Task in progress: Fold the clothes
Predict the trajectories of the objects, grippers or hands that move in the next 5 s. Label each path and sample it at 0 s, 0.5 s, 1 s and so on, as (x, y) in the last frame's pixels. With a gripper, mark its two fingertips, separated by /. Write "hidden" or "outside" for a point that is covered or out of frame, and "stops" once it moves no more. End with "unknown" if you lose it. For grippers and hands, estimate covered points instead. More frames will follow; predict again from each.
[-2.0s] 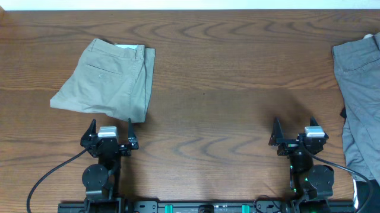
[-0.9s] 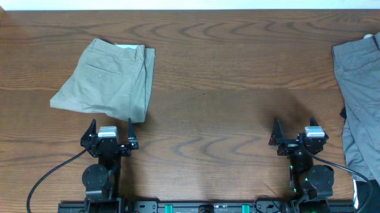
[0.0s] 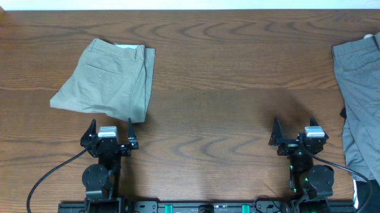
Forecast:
robot's left gripper: (98, 120)/(130, 119) (98, 120)/(130, 119) (98, 120)/(130, 119) (99, 121)/(129, 117) (93, 107)/(124, 101) (94, 79)/(125, 71) (105, 62)/(135, 57) (123, 68)/(150, 64) (130, 73)/(155, 68) stops
robot's right gripper: (276, 118)/(309, 118) (276, 118)/(309, 118) (276, 118)/(309, 117) (261, 123)/(292, 113) (263, 100)/(294, 95) (250, 64)/(276, 63) (314, 43)/(341, 58) (324, 34)/(349, 49) (325, 47)/(344, 59) (331, 61)/(341, 68) (335, 48)/(351, 56)

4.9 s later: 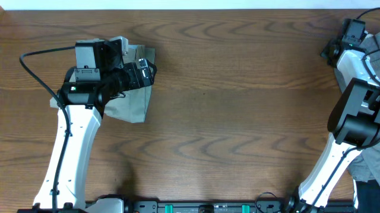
gray shorts: (365, 104) (365, 104) (365, 104) (315, 97) (266, 90) (239, 92) (234, 95) stops
robot's left gripper: (130, 73)/(156, 68) (130, 71)/(156, 67) (130, 69)/(156, 65) (130, 68)/(156, 64) (127, 67)/(154, 63) (127, 77)/(154, 73) (136, 91)/(161, 86) (140, 75)/(165, 73) (147, 80)/(166, 78) (150, 80)/(167, 79) (160, 77)/(167, 77)
robot's right gripper: (334, 50)/(350, 58) (333, 55)/(346, 61) (339, 54)/(339, 54) (327, 1)/(327, 1) (226, 35)/(226, 35) (213, 54)/(227, 42) (271, 51)/(292, 56) (281, 60)/(297, 68) (275, 60)/(291, 67) stops

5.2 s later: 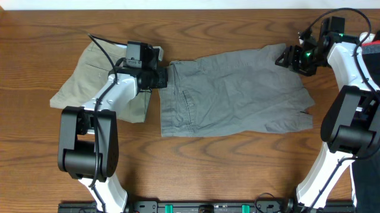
gray shorts: (234, 95) (230, 93) (224, 91) (224, 91) (226, 89) (234, 73) (237, 58) (229, 63) (229, 76) (237, 87) (255, 71)
robot's left gripper: (166, 78)/(166, 78) (157, 66)/(158, 66) (155, 67)/(156, 67) (155, 69)/(156, 69) (155, 69)/(156, 69) (143, 57)/(143, 57) (116, 31)/(118, 32) (107, 28)/(108, 28) (62, 32)/(64, 33) (100, 2)/(101, 2) (172, 2)/(172, 2)
robot's right gripper: (276, 62)/(289, 68) (279, 47)/(293, 51) (267, 54)/(279, 56) (263, 49)/(270, 49) (266, 51)/(266, 51) (319, 13)/(319, 13) (363, 3)/(363, 3) outside outside outside outside

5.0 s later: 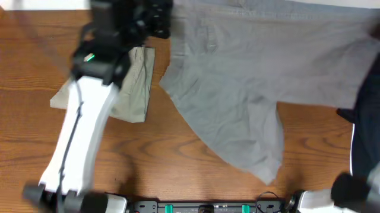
gray shorts: (255, 71) (253, 70) (246, 88) (240, 109) (244, 102) (246, 98) (246, 98) (246, 98) (245, 96) (248, 82) (248, 82)
robot's left gripper: (172, 2)/(172, 2) (183, 20)/(183, 20) (156, 23)/(157, 23) (128, 22)/(129, 23) outside (149, 20)/(176, 25) (162, 51)/(181, 57) (180, 73)/(187, 75) (181, 73)/(187, 75) (178, 72)/(191, 76) (175, 76)/(191, 81)
robot's right gripper: outside (358, 22)/(358, 22) outside outside (354, 9)/(361, 12) (324, 39)/(339, 48) (303, 74)/(318, 80) (303, 81)/(303, 81) (302, 62)/(302, 62) (275, 28)/(278, 32) (327, 32)/(338, 40)

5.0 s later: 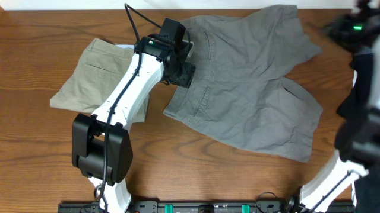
gray shorts: (248, 82) (248, 82) (248, 82) (250, 83) (261, 88) (270, 92) stops
robot's left gripper: (175, 76)/(191, 81) (174, 77)/(191, 83) (179, 88)/(196, 94) (181, 90)/(198, 97) (182, 89)/(198, 96) (178, 98)/(196, 104) (176, 120)/(194, 126) (181, 125)/(192, 128) (183, 124)/(198, 128) (190, 122)/(198, 123) (192, 125)/(193, 126)
robot's right gripper: (327, 32)/(338, 40) (328, 90)/(339, 101) (313, 100)/(319, 107) (329, 92)/(329, 92) (350, 92)/(361, 103) (338, 103)/(349, 115) (329, 104)/(338, 116) (318, 105)/(326, 117) stops

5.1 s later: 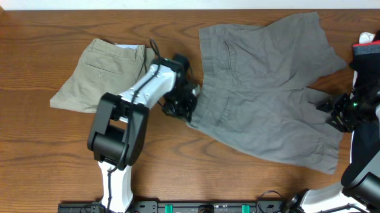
gray shorts: (270, 92) (259, 88) (259, 88) (259, 88) (259, 88) (259, 88) (259, 88) (259, 88) (255, 82) (249, 73) (258, 77)
robot's left gripper: (190, 120)/(190, 120) (170, 100)/(171, 100) (170, 100)/(171, 100) (170, 100)/(171, 100) (170, 100)/(171, 100) (170, 100)/(171, 100) (170, 100)/(171, 100) (171, 99)/(171, 99) (170, 89)/(170, 89) (164, 88)/(165, 88) (161, 76)/(162, 77)
robot's right gripper: (318, 108)/(327, 120) (314, 124)/(323, 136) (290, 148)/(301, 159) (295, 149)/(307, 161) (295, 152)/(308, 169) (290, 168)/(298, 180) (290, 168)/(299, 181) (290, 176)/(290, 176) (308, 143)/(308, 143) (333, 122)/(333, 122) (356, 76)/(356, 76)

